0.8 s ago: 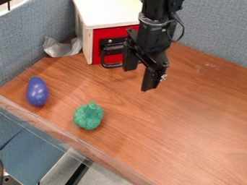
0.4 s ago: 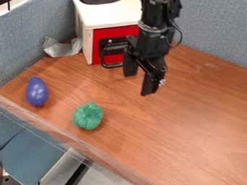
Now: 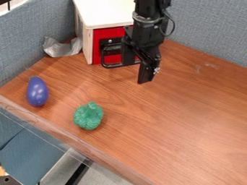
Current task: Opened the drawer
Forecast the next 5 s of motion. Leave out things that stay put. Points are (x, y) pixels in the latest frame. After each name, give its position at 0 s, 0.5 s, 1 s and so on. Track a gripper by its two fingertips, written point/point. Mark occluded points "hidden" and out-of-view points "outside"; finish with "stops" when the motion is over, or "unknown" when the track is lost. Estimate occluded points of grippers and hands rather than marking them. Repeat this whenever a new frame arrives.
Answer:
red wooden drawer with black handle: (117, 37) (117, 37) (117, 37) (117, 37) (117, 37) (117, 37) (118, 40) (122, 47) (124, 53) (127, 60) (128, 62)
toy sushi roll: hidden hidden hidden hidden hidden hidden hidden (113, 34) (116, 41) (120, 47) (121, 49)
black robot gripper: (128, 64)/(144, 82) (126, 58)/(139, 75) (124, 57)/(135, 75) (126, 58)/(137, 75) (125, 60)/(136, 77) (127, 64)/(133, 74) (131, 71)/(134, 75) (137, 79)/(140, 83) (141, 85)/(144, 90) (146, 94)/(149, 98) (148, 97)/(151, 102)

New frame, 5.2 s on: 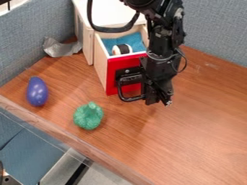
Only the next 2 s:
black robot gripper: (149, 98)/(152, 104) (147, 99)/(154, 107) (146, 99)/(155, 110) (143, 88)/(159, 107) (144, 59)/(163, 79)

